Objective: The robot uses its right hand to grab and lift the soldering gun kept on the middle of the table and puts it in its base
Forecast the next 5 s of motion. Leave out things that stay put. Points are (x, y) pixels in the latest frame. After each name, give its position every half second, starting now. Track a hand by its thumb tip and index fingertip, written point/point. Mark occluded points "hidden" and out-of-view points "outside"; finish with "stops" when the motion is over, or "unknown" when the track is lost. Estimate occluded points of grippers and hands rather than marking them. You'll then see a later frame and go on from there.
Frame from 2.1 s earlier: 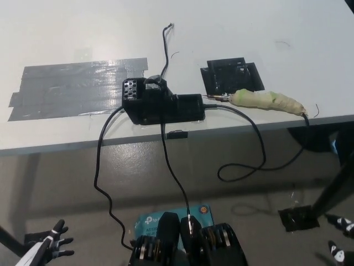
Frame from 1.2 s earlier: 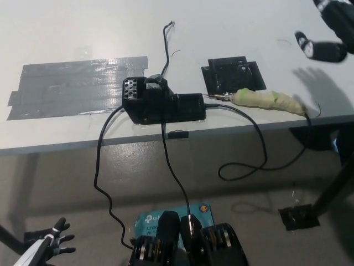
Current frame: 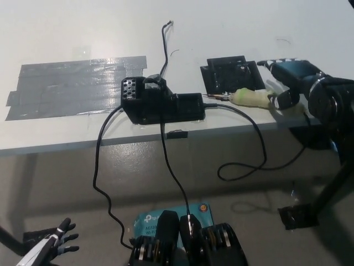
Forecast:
left robot hand: (60, 265)/(69, 218) (64, 265)/(75, 221) (69, 265)/(82, 221) (75, 265)/(88, 220) (76, 265)/(90, 222) (76, 265)/(90, 224) (77, 265)/(90, 224) (76, 265)/(90, 224) (77, 265)/(91, 226) (82, 265)/(95, 224) (88, 265)/(102, 220)
right robot hand: (270, 96)/(257, 63) (279, 100)/(270, 69) (280, 97)/(274, 70) (280, 98)/(272, 77) (274, 110)/(265, 89) (273, 110)/(264, 91) (278, 109)/(269, 90) (275, 114)/(268, 87) (273, 115)/(267, 90) (268, 115)/(263, 89) (268, 115)/(262, 89)

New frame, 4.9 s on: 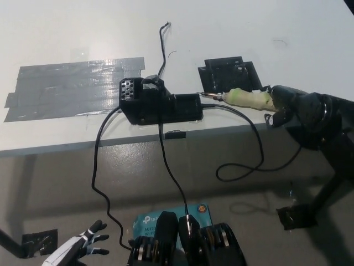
soldering iron with pale green wrapped handle: (254, 100) (258, 98) (260, 92) (256, 93) (251, 96) (252, 97) (256, 99) (261, 99) (266, 89) (262, 81) (246, 65)
left robot hand: (87, 265)/(101, 221) (92, 265)/(105, 217) (96, 265)/(110, 216) (99, 265)/(113, 217) (102, 265)/(115, 216) (102, 265)/(116, 215) (101, 265)/(116, 216) (100, 265)/(116, 217) (100, 265)/(115, 218) (98, 265)/(113, 220) (97, 265)/(111, 225)
right robot hand: (267, 116)/(261, 90) (272, 111)/(264, 84) (270, 103)/(266, 79) (268, 107)/(265, 86) (266, 111)/(262, 89) (268, 111)/(264, 92) (274, 114)/(268, 94) (280, 113)/(275, 93) (286, 106)/(283, 86) (282, 97)/(278, 76) (270, 82)/(263, 59)

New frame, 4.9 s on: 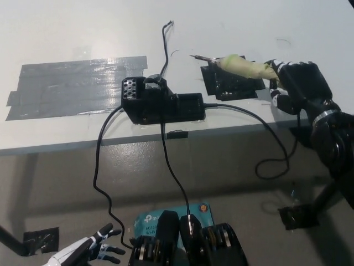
soldering iron with pale green wrapped handle: (249, 69) (233, 53) (227, 49) (228, 55) (224, 62) (227, 69) (221, 71) (216, 73) (216, 75) (207, 74) (199, 76)
left robot hand: (97, 265)/(111, 224) (96, 265)/(111, 227) (95, 265)/(110, 228) (95, 265)/(109, 229) (95, 265)/(109, 228) (96, 265)/(110, 226) (98, 265)/(112, 226) (100, 265)/(114, 227) (104, 265)/(119, 227) (105, 265)/(121, 227) (106, 265)/(122, 226)
right robot hand: (273, 85)/(266, 63) (259, 73)/(251, 44) (257, 67)/(245, 40) (262, 70)/(248, 44) (259, 78)/(243, 50) (261, 83)/(246, 56) (255, 84)/(240, 57) (251, 86)/(235, 58) (251, 86)/(235, 60) (241, 84)/(225, 59) (235, 83)/(218, 61)

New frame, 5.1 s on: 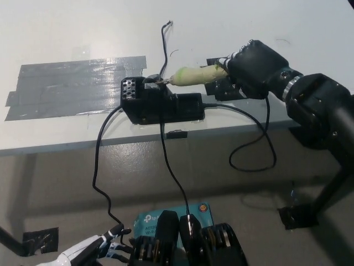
soldering iron with pale green wrapped handle: (198, 76) (192, 71) (184, 68) (179, 68) (175, 68) (173, 68) (173, 67) (180, 66) (185, 66) (181, 67) (179, 68)
left robot hand: (106, 265)/(122, 226) (110, 265)/(127, 224) (113, 265)/(132, 223) (114, 265)/(134, 222) (114, 265)/(134, 222) (114, 265)/(134, 223) (112, 265)/(131, 227) (110, 265)/(128, 231) (102, 265)/(119, 234) (100, 265)/(117, 238) (93, 265)/(109, 239)
right robot hand: (233, 83)/(216, 62) (226, 74)/(208, 55) (214, 69)/(197, 51) (208, 68)/(191, 50) (203, 69)/(179, 43) (201, 71)/(173, 40) (199, 78)/(166, 40) (204, 94)/(168, 55) (236, 110)/(206, 62) outside outside

